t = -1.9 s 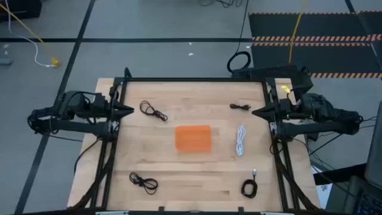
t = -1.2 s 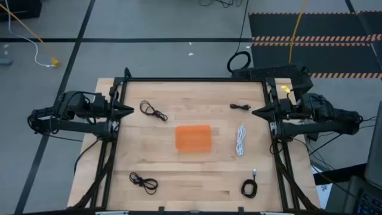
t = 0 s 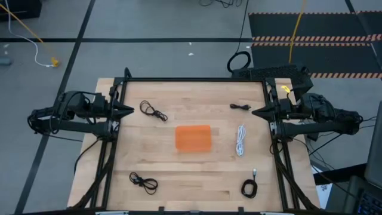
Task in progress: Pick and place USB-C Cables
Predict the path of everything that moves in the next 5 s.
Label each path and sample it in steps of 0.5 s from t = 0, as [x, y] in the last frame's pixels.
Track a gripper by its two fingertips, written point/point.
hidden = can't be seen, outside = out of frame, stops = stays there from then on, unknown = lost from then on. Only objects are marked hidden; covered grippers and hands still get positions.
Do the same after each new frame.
robot's right gripper: [252, 113]/[252, 113] [252, 112]/[252, 112] [253, 110]/[253, 110] [254, 104]/[254, 104] [255, 106]/[255, 106] [260, 119]/[260, 119] [267, 127]/[267, 127] [252, 119]/[252, 119] [238, 110]/[238, 109] [244, 98]/[244, 97] [246, 106]/[246, 106]

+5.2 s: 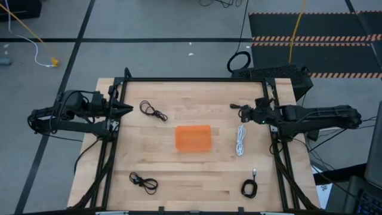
white bundled cable: [241, 140] [241, 140] [241, 140] [241, 140] [241, 140] [241, 140] [239, 140] [236, 133] [226, 117] [216, 114] [209, 122]
robot's right gripper: [244, 111]/[244, 111] [242, 126]/[242, 126] [242, 137]/[242, 137] [241, 138]/[243, 139] [238, 139]/[246, 142] [236, 140]/[245, 143] [235, 142]/[242, 144] [234, 137]/[236, 138] [221, 121]/[223, 119] [211, 118]/[212, 116] [205, 128]/[206, 124]

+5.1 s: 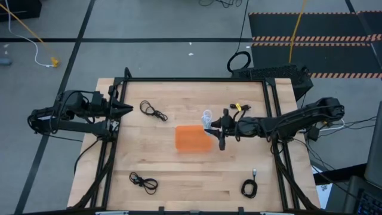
white bundled cable: [207, 123] [202, 127] [202, 129] [198, 135] [192, 143] stops
robot's right gripper: [204, 128]/[205, 125] [200, 132]/[201, 129] [199, 135]/[200, 132] [199, 137]/[200, 129] [198, 136]/[201, 123] [213, 121]/[219, 109] [230, 114]/[237, 104] [234, 109]/[242, 100] [240, 100]/[250, 92] [241, 104]/[251, 99] [239, 111]/[248, 104]

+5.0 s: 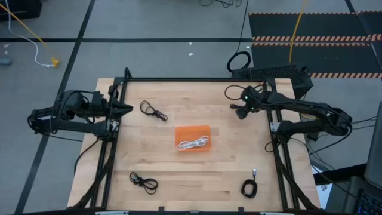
small black bundled cable: [240, 107] [240, 107] [240, 107] [239, 107] [239, 106] [235, 104] [227, 105] [219, 105] [211, 109] [203, 118] [199, 128]
robot's right gripper: [239, 111]/[248, 104] [235, 112]/[242, 103] [235, 112]/[241, 103] [237, 110]/[241, 104] [236, 106]/[237, 106] [234, 106]/[235, 105] [227, 104]/[228, 104] [217, 104]/[217, 104] [213, 106]/[213, 106] [202, 122]/[202, 122] [199, 127]/[199, 127]

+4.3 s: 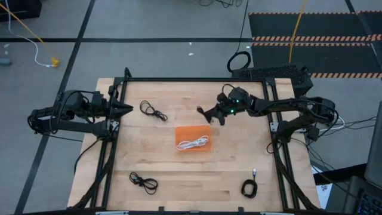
small black bundled cable: [205, 114] [201, 124] [197, 134] [192, 136] [188, 137] stops
robot's left gripper: [134, 108]/[133, 110] [134, 108]/[134, 110] [134, 108]/[133, 110] [134, 108]/[133, 110] [134, 108]/[134, 110] [135, 106]/[134, 108] [151, 110]/[151, 111] [159, 113]/[159, 115] [165, 122]/[164, 123] [164, 125]/[163, 127] [163, 125]/[163, 126]
robot's right gripper: [204, 114]/[204, 114] [200, 125]/[200, 125] [195, 132]/[195, 132] [194, 135]/[194, 135] [194, 138]/[195, 132] [194, 136]/[195, 131] [197, 137]/[198, 131] stops

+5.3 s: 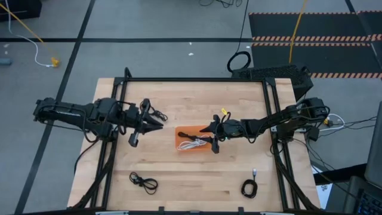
black looped cable: [153, 111] [153, 111] [153, 111] [153, 111] [153, 111] [153, 112] [153, 112] [153, 115] [153, 114] [157, 118] [163, 119]
robot's left gripper: [163, 126]/[162, 128] [165, 104]/[165, 106] [154, 105]/[155, 106] [150, 106]/[151, 109] [153, 107]/[154, 112] [156, 111]/[157, 116] [157, 109]/[157, 115] [158, 110]/[158, 117] [158, 111]/[159, 113] [163, 114]/[163, 114] [167, 113]/[167, 113]

